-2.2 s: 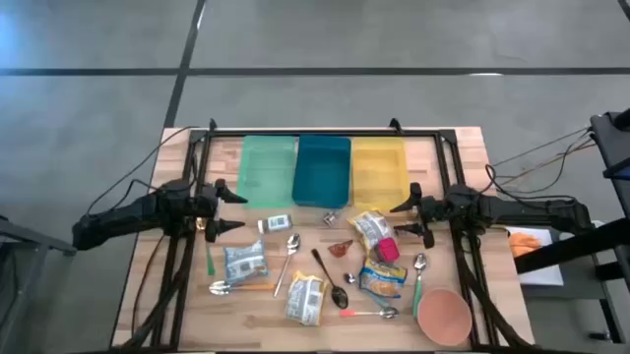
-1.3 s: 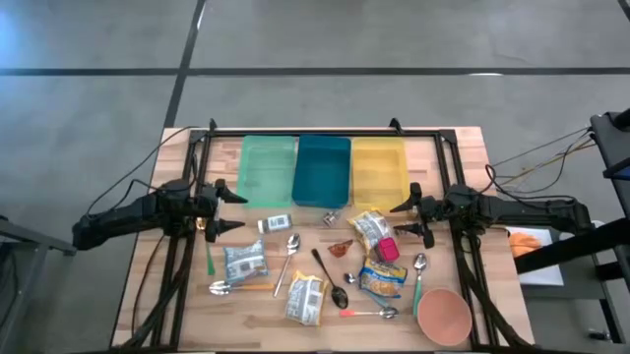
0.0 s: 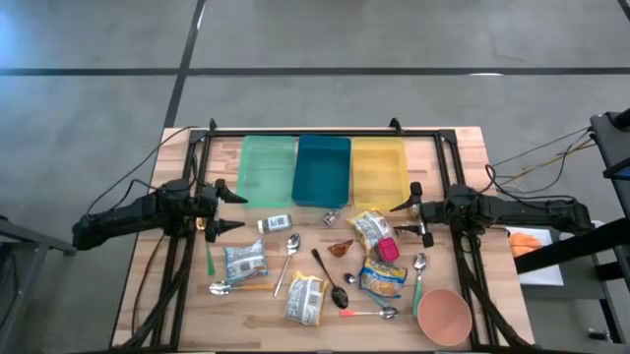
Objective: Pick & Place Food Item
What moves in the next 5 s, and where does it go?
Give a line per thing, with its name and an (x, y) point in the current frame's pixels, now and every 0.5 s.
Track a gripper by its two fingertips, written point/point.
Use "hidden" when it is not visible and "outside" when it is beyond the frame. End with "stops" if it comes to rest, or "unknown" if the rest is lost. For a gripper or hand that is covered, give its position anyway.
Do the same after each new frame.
brown chicken wing: (340, 249) (340, 249) (340, 249) (340, 249) (340, 249) (340, 249) (340, 249) (340, 249) (340, 249) (338, 248) (335, 227)
robot's left gripper: (248, 203)/(245, 225) (246, 187)/(242, 205) (262, 181)/(255, 199) (280, 181)/(277, 194) (284, 193)/(283, 200) (278, 189)/(273, 199) (271, 197)/(270, 205) (268, 197)/(264, 206) (264, 202)/(262, 210) stops
robot's right gripper: (393, 228)/(389, 213) (397, 208)/(393, 196) (402, 203)/(396, 192) (401, 215)/(393, 203) (395, 213)/(387, 200) (375, 216)/(369, 205) (359, 228)/(353, 215) (358, 241)/(352, 226) (348, 250)/(344, 236) (347, 239)/(347, 237) (341, 232)/(341, 232)

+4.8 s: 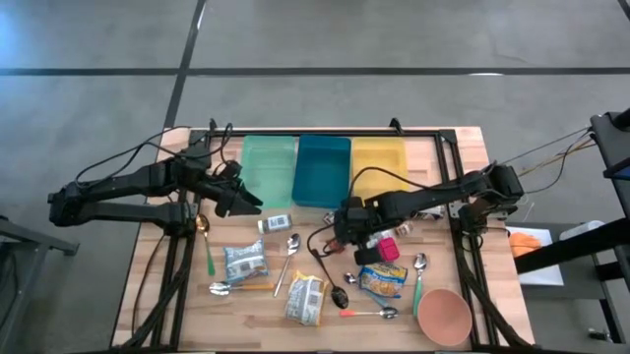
brown chicken wing: (336, 246) (335, 199) (335, 153) (335, 149) (337, 150) stops
robot's right gripper: (347, 238)/(346, 238) (336, 200)/(336, 200) (342, 146)/(342, 146) (343, 149)/(343, 149) (344, 151)/(344, 151) (344, 151)/(344, 151) (344, 154)/(345, 152) (344, 157)/(353, 147) (372, 178)/(384, 170) (387, 220)/(400, 213) (385, 248)/(399, 242)

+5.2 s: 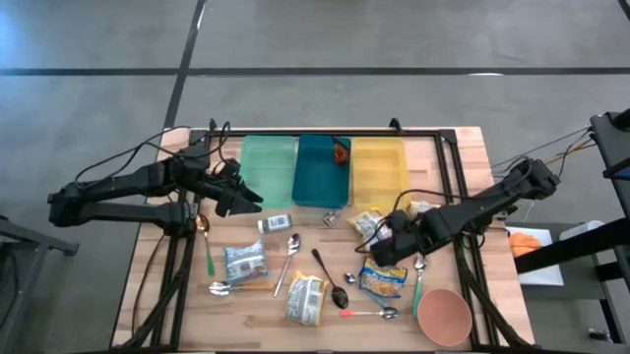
silver spoon with mint handle: (418, 284) (418, 284) (418, 284) (418, 284) (418, 284) (418, 284) (420, 284) (423, 283) (412, 276) (412, 245) (407, 201)
pink bowl: (444, 317) (444, 317) (444, 317) (444, 317) (444, 317) (444, 317) (449, 318) (461, 321) stops
robot's right gripper: (384, 251)/(397, 244) (404, 241)/(419, 234) (408, 259)/(423, 257) (411, 275)/(426, 272) (410, 283)/(425, 280) (412, 281)/(426, 278) (420, 279)/(423, 278) (418, 277)/(419, 277) (405, 264)/(406, 264) (415, 239)/(416, 239) (410, 192)/(411, 192)

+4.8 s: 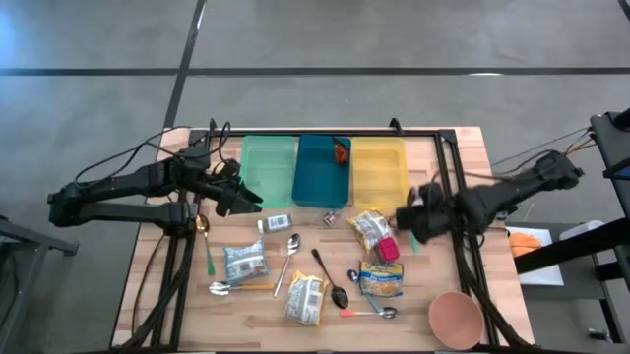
silver spoon with mint handle: (412, 222) (400, 169) (385, 164) (388, 175) (391, 178) stops
robot's left gripper: (263, 202)/(262, 211) (263, 202)/(262, 210) (263, 201)/(263, 209) (263, 201)/(263, 209) (263, 201)/(263, 208) (263, 201)/(263, 208) (263, 201)/(263, 208) (263, 201)/(263, 208) (263, 201)/(263, 208) (262, 202)/(264, 207) (255, 214)/(261, 219)
robot's right gripper: (410, 211)/(411, 211) (396, 163)/(397, 163) (379, 159)/(380, 159) (388, 176)/(389, 176) (389, 179)/(390, 179) (389, 177)/(390, 177) (383, 177)/(395, 175) (380, 176)/(389, 169) (391, 192)/(398, 182) (380, 223)/(387, 214) (366, 244)/(371, 232)

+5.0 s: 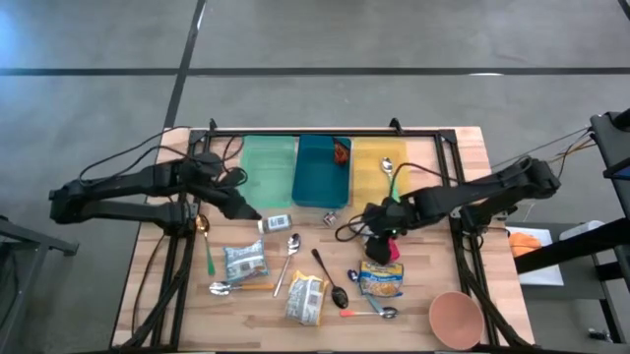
light blue snack bag: (245, 262) (245, 262) (245, 262) (247, 262) (247, 263) (248, 263) (249, 264) (251, 264) (255, 255) (259, 236) (259, 201)
robot's left gripper: (255, 214)/(261, 219) (230, 229)/(247, 234) (218, 229)/(238, 236) (218, 247)/(239, 251) (224, 254)/(243, 256) (231, 255)/(245, 256) (238, 256)/(242, 256) (242, 258)/(242, 258) (252, 249)/(252, 249) (253, 234)/(253, 234) (255, 196)/(255, 196)

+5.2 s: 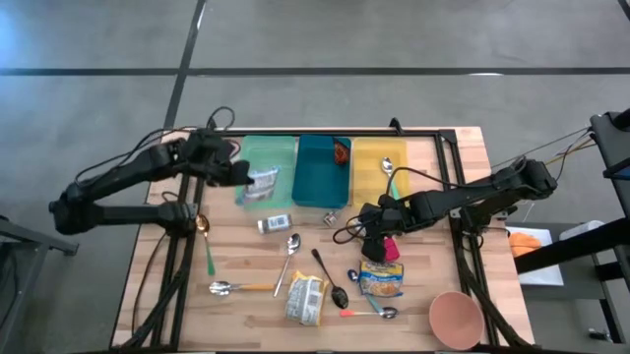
light blue snack bag: (259, 185) (271, 160) (275, 151) (274, 148) (269, 150) stops
robot's left gripper: (254, 181)/(254, 181) (266, 157)/(266, 157) (269, 150)/(269, 150) (267, 148)/(267, 148) (256, 149)/(256, 149) (255, 146)/(255, 146) (252, 146)/(257, 146) (251, 147)/(264, 148) (250, 140)/(266, 141) (254, 183)/(266, 193) (252, 220)/(260, 233)

